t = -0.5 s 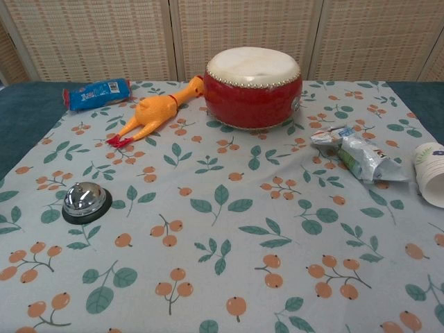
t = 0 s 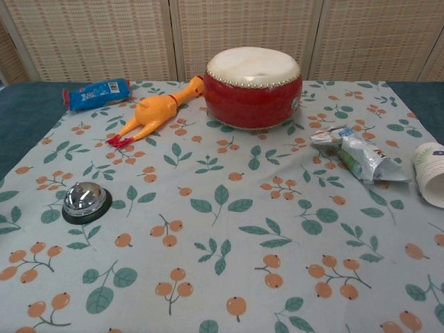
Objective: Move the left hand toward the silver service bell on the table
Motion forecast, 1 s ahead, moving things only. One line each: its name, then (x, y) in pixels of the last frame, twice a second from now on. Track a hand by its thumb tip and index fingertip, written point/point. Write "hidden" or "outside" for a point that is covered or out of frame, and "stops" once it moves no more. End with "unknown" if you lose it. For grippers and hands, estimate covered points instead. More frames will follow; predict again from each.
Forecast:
left robot hand: outside (15, 169)/(76, 142) (72, 182)/(116, 157)

